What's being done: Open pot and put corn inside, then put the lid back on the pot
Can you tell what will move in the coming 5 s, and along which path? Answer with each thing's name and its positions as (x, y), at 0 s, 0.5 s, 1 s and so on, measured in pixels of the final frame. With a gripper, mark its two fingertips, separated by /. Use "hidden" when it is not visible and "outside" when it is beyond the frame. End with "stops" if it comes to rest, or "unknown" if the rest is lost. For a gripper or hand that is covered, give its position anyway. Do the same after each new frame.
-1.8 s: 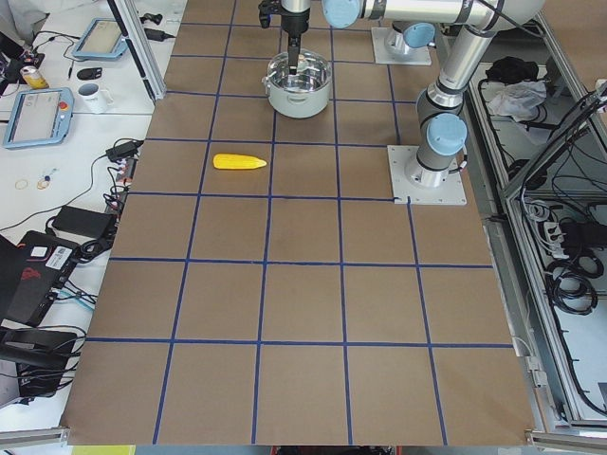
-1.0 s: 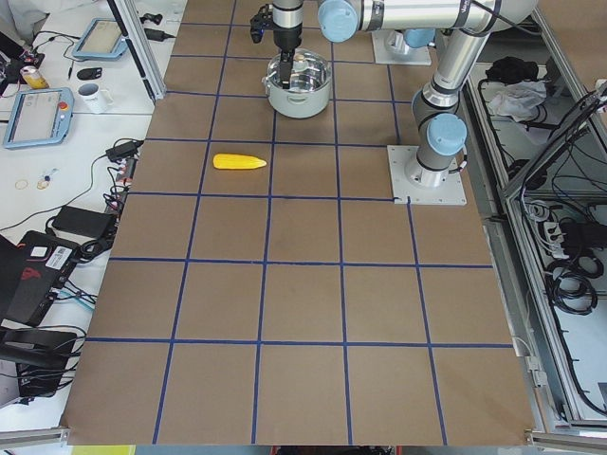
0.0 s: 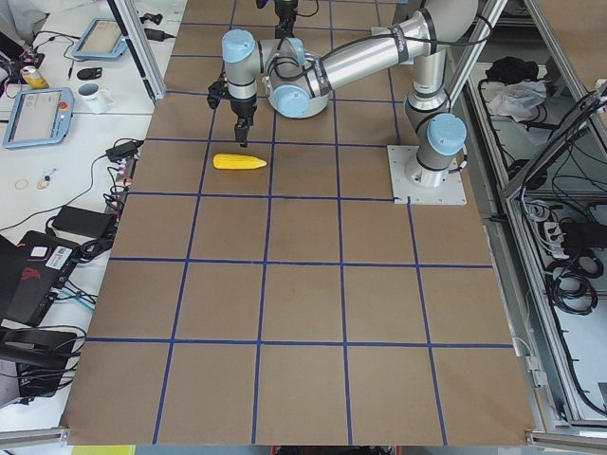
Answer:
yellow corn cob: (239, 162) (239, 162) (239, 162) (239, 162) (239, 162) (241, 156) (244, 147) (257, 120) (271, 91) (284, 64) (291, 65)
robot's left gripper: (245, 146)/(251, 126) (238, 163)/(242, 143) (240, 169)/(242, 149) (241, 175)/(241, 156) (242, 170)/(240, 158) (244, 163)/(243, 153) (248, 153)/(247, 146) (254, 140)/(253, 133) (267, 98)/(266, 92) (287, 69)/(286, 63) (300, 64)/(298, 58)
robot's right gripper: (281, 50)/(290, 36) (291, 68)/(299, 52) (292, 68)/(300, 53) (294, 68)/(300, 54) (295, 67)/(300, 54) (297, 67)/(299, 58) (297, 64)/(299, 56) (290, 29)/(290, 21) outside outside outside

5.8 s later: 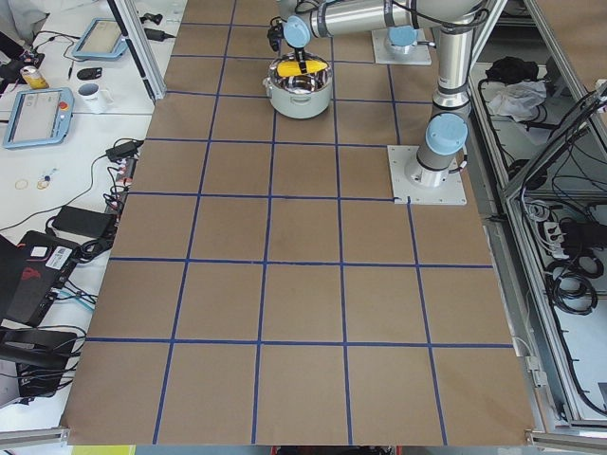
yellow corn cob: (302, 67) (300, 76) (299, 82) stops
glass pot lid: hidden hidden hidden hidden hidden (298, 52) (299, 57) (300, 63) (301, 70) stops
robot's left gripper: (304, 74)/(303, 69) (304, 78)/(302, 68) (307, 75)/(303, 59) (292, 64)/(293, 48) (271, 68)/(273, 51) (271, 63)/(271, 45) (281, 70)/(279, 51) (287, 77)/(285, 59) stops
robot's right gripper: outside outside outside outside outside (294, 38)/(294, 30) (297, 58)/(298, 50) (299, 63)/(300, 55) stops

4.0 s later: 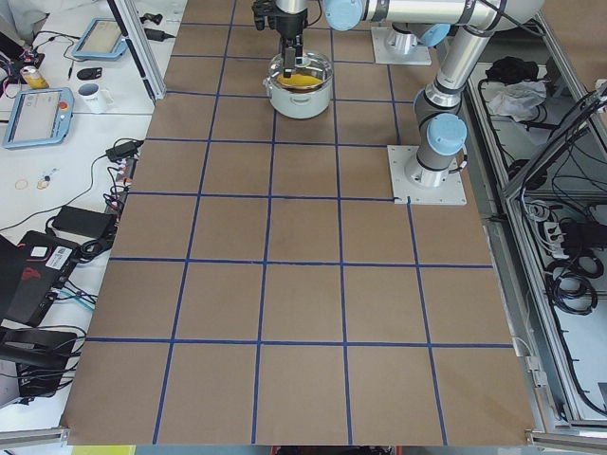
robot's right gripper: (299, 63)/(299, 55) (298, 64)/(298, 56) (298, 64)/(298, 56) (299, 65)/(298, 57) (298, 65)/(298, 56) (298, 65)/(298, 56) (298, 65)/(298, 56) (298, 65)/(298, 56) (293, 61)/(293, 50) (281, 15)/(280, 0) outside

